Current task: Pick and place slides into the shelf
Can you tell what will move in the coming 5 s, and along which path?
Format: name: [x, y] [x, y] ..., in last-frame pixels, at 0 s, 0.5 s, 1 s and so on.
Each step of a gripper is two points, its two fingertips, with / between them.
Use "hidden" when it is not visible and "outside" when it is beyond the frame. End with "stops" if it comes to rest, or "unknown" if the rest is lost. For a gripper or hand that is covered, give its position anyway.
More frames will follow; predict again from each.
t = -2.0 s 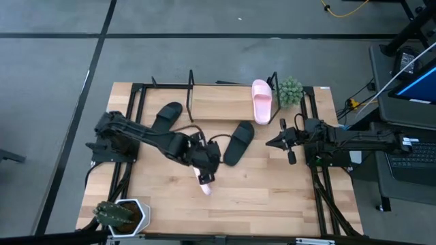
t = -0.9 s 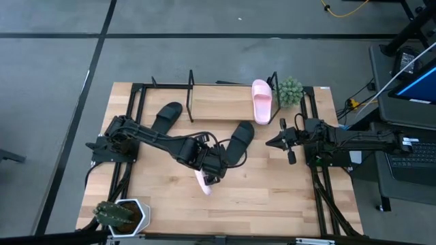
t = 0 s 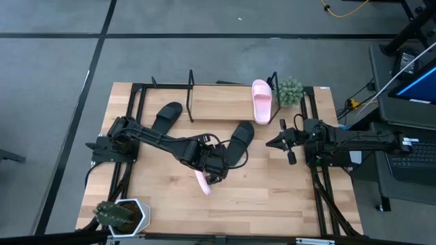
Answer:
pink slide sandal: [200, 170] [200, 170] [199, 169] [199, 169] [199, 168] [198, 169] [195, 171] [189, 174] stops
robot's left gripper: [215, 155]/[217, 161] [211, 161]/[213, 167] [209, 164]/[211, 170] [202, 162]/[204, 168] [200, 160]/[201, 166] [196, 163]/[197, 169] [192, 167]/[194, 173] [193, 173]/[196, 179] [191, 170]/[194, 175] [187, 171]/[190, 176] [182, 170]/[184, 175]

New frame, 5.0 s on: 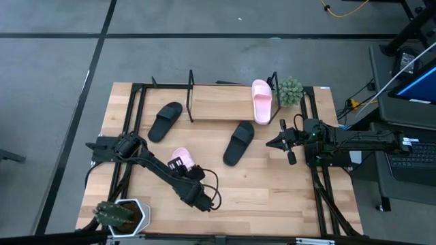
pink slide sandal: [189, 174] [189, 174] [189, 173] [190, 172] [193, 170] [198, 159] [205, 142] [218, 121] [228, 106] [235, 96] [239, 87]
robot's left gripper: [182, 170]/[184, 175] [184, 167]/[186, 171] [182, 166]/[184, 170] [183, 167]/[183, 168] [189, 164]/[189, 164] [193, 152]/[194, 153] [198, 133]/[198, 133] [212, 111]/[213, 111] [225, 93]/[225, 93] [230, 83]/[230, 83] [232, 75]/[232, 75]

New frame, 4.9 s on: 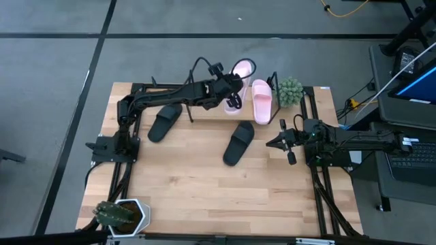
pink slide sandal: [238, 88] [242, 84] [245, 83] [243, 88] [240, 93] [240, 96] [240, 98] [240, 100] [241, 101] [242, 102] [244, 102]
robot's left gripper: [233, 76]/[233, 76] [235, 77]/[235, 77] [242, 72]/[242, 72] [238, 78]/[238, 78] [236, 84]/[236, 84] [235, 86]/[235, 86] [235, 89]/[235, 89] [237, 92]/[237, 92] [239, 93]/[239, 93] [242, 94]/[242, 94] [243, 94]/[243, 95]

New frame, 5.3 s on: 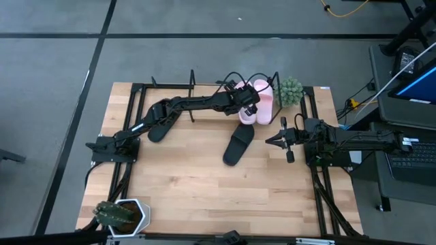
robot's left gripper: [245, 92]/[246, 94] [245, 93]/[248, 97] [246, 92]/[249, 96] [248, 95]/[251, 100] [247, 95]/[250, 101] [255, 111]/[258, 117] [263, 136]/[265, 142] [237, 133]/[238, 138] [210, 138]/[211, 142] [202, 139]/[202, 143] [202, 140]/[202, 143]
robot's right gripper: [266, 143]/[266, 142] [266, 143]/[266, 142] [266, 143]/[266, 142] [266, 143]/[266, 142] [266, 144]/[266, 143] [267, 147]/[267, 146] [268, 154]/[268, 153] [268, 155]/[268, 154] [268, 149]/[268, 148] [260, 142]/[260, 141] [253, 140]/[253, 138]

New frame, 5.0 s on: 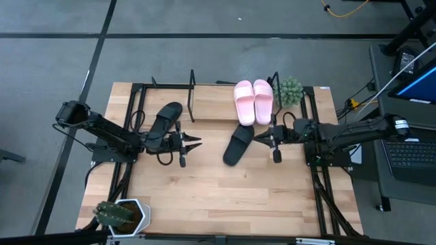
robot's right gripper: [253, 140]/[253, 139] [250, 141]/[249, 141] [247, 150]/[247, 150] [248, 152]/[248, 152] [244, 151]/[244, 151] [241, 145]/[242, 143] [240, 146]/[242, 140] [241, 143]/[243, 137] stops

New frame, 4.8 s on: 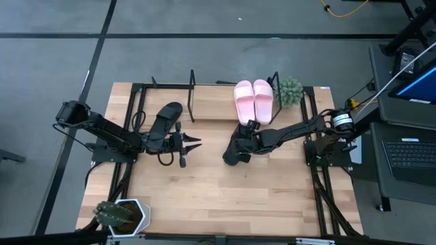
black slide sandal: [239, 144] [239, 144] [233, 135] [227, 127] [221, 118] [223, 114] [224, 110] [225, 107] [224, 105] stops
robot's right gripper: [240, 140]/[242, 135] [241, 140]/[241, 140] [230, 146]/[230, 146] [224, 129]/[224, 129] [223, 110]/[223, 110] [222, 99]/[222, 99] [224, 99]/[224, 98] [225, 97]/[225, 97] [226, 94]/[226, 94] stops

